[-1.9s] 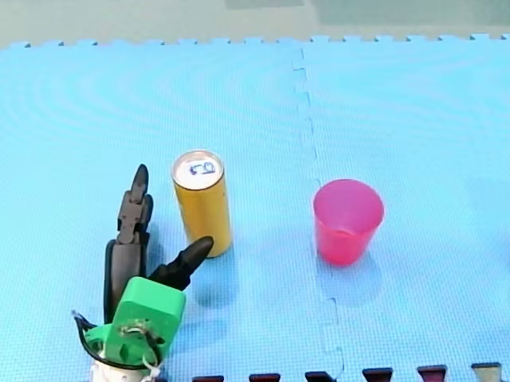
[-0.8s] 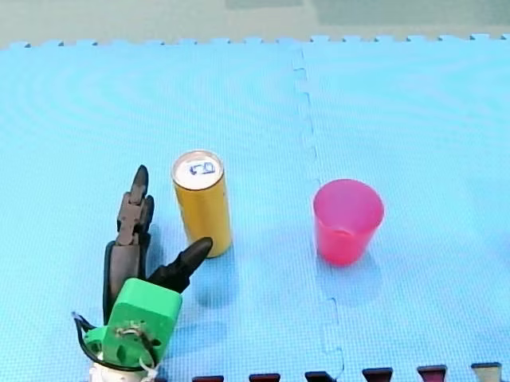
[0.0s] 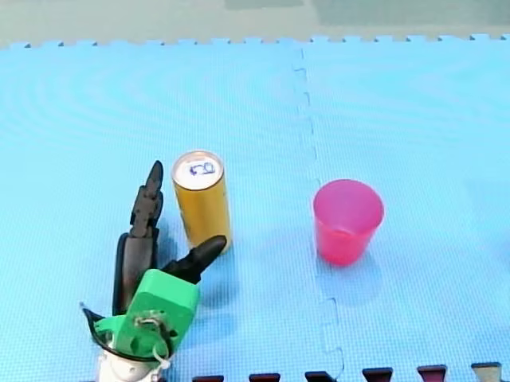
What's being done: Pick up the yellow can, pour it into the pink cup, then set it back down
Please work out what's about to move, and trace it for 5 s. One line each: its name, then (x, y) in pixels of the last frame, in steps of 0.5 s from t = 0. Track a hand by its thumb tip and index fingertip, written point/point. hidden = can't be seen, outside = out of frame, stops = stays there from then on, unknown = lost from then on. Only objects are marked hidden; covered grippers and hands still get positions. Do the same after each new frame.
yellow can: (203, 205) (203, 205) (206, 202) (210, 198) (205, 199) (204, 199) (205, 198) (207, 195) (198, 187) (192, 183) (206, 167)
black robot hand: (224, 239)/(158, 162) (237, 232)/(172, 154) (241, 232)/(177, 152) (244, 222)/(182, 145) (234, 209)/(174, 137) (233, 200)/(174, 129) (238, 200)/(181, 130) (239, 197)/(195, 141) (225, 185)/(179, 146) (214, 179)/(169, 148) (233, 167)/(193, 123)

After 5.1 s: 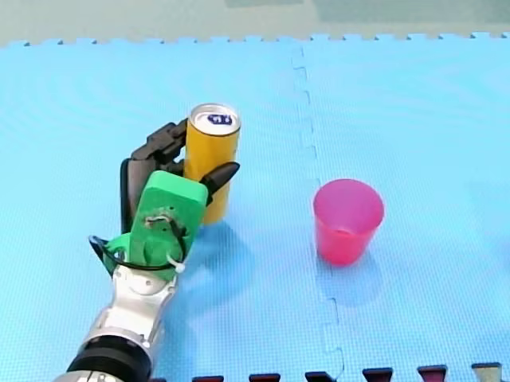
yellow can: (210, 163) (228, 156) (239, 160) (267, 160) (273, 160) (254, 144) (232, 99) (249, 109) (264, 120) (279, 130) (282, 135)
black robot hand: (237, 165)/(200, 117) (260, 163)/(226, 104) (271, 170)/(241, 109) (298, 175)/(272, 112) (305, 177)/(282, 111) (285, 165)/(266, 96) (266, 123)/(243, 49) (279, 138)/(260, 63) (292, 150)/(278, 74) (305, 161)/(295, 84) (308, 168)/(301, 92)

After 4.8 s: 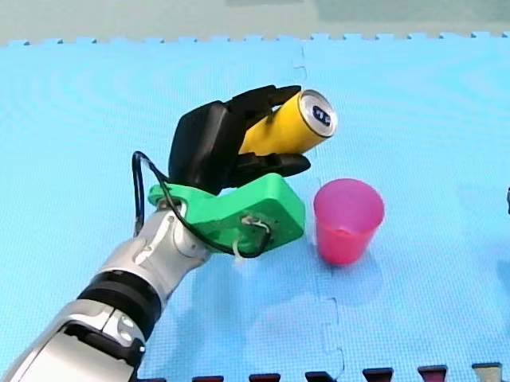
yellow can: (283, 131) (281, 140) (279, 145) (277, 144) (277, 144) (273, 144) (275, 145) (272, 145) (266, 146) (265, 144) (258, 149)
black robot hand: (309, 163)/(300, 88) (306, 175)/(302, 99) (302, 181)/(302, 104) (299, 180)/(301, 103) (298, 180)/(302, 103) (292, 181)/(304, 105) (292, 182)/(306, 106) (292, 182)/(307, 106) (289, 181)/(297, 104) (290, 176)/(288, 98) (288, 175)/(269, 101)

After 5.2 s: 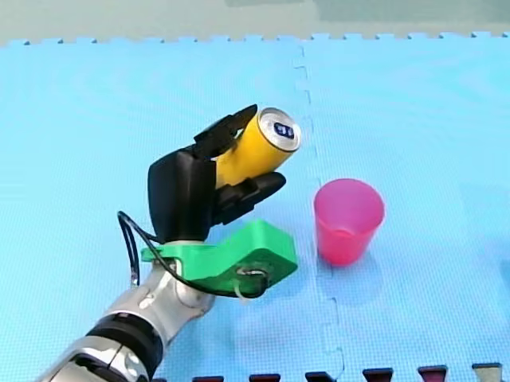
yellow can: (252, 155) (244, 173) (204, 174) (182, 173) (180, 180) (190, 183) (202, 192) (208, 193) (210, 197) (214, 201) (213, 201)
black robot hand: (284, 177)/(256, 106) (276, 189)/(245, 122) (232, 178)/(188, 123) (210, 175)/(158, 126) (206, 181)/(151, 135) (215, 183)/(160, 139) (226, 190)/(173, 149) (232, 191)/(179, 151) (233, 193)/(181, 154) (238, 198)/(186, 156) (239, 200)/(186, 157)

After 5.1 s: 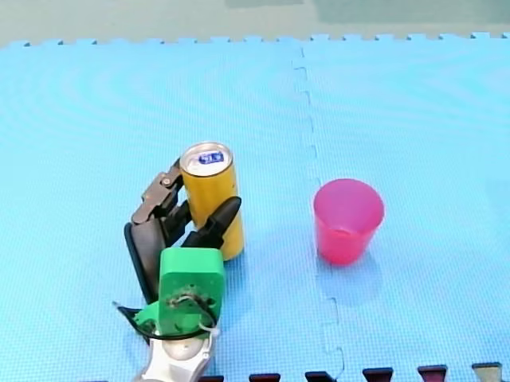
yellow can: (213, 201) (211, 202) (215, 205) (221, 210) (210, 212) stops
black robot hand: (239, 200)/(186, 157) (238, 200)/(184, 157) (243, 205)/(189, 159) (252, 214)/(200, 159) (248, 210)/(183, 150) (255, 215)/(166, 147) (253, 214)/(157, 148) (230, 210)/(137, 148) (230, 226)/(140, 158) (236, 253)/(157, 173) (238, 265)/(167, 180)

